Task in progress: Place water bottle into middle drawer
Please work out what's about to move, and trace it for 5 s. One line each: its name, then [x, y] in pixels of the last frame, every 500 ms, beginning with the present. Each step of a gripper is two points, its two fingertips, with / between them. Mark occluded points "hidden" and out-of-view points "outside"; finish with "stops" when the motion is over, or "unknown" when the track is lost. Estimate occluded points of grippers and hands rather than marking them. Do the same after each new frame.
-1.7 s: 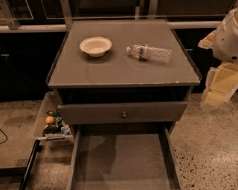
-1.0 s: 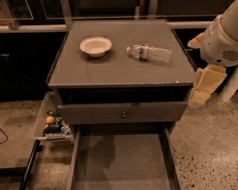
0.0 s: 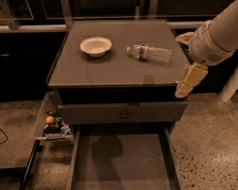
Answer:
robot gripper with yellow fingers: [179, 96]/[176, 39] [173, 91]/[173, 38] [169, 81]/[170, 32] [165, 72]/[168, 28] [162, 70]/[167, 30] [158, 70]/[166, 33] [156, 71]/[164, 37] [155, 71]/[162, 41] [155, 67]/[161, 44] [154, 63]/[159, 47] [154, 62]/[159, 47]

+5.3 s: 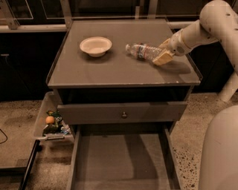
clear plastic water bottle: [147, 52] [148, 53] [150, 52] [160, 62] [164, 76] [165, 92] [160, 109] [152, 123] [145, 132] [144, 134] [141, 139]
robot gripper with yellow fingers: [154, 62]/[159, 47] [155, 63]/[160, 48] [158, 63]/[162, 47] [168, 74]/[172, 55] [173, 88]/[175, 69] [175, 104]/[175, 85] [169, 119]/[169, 101] [160, 134]/[161, 117] [153, 143]/[153, 127] [152, 145]/[152, 129] [147, 149]/[148, 134]

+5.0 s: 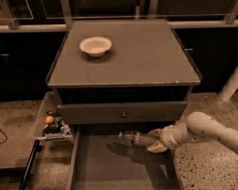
clear plastic water bottle: [141, 139] [137, 143] [134, 147] [132, 151] [131, 153] [131, 154] [131, 155] [130, 157] stops
robot gripper with yellow fingers: [147, 149]/[148, 134] [143, 153]/[145, 138] [141, 157]/[143, 142] [139, 160]/[141, 146] [138, 162]/[140, 148] [138, 164]/[140, 148] [137, 167]/[139, 149] [141, 173]/[144, 142] [145, 175]/[148, 137] [151, 177]/[152, 134] [155, 177]/[155, 131]

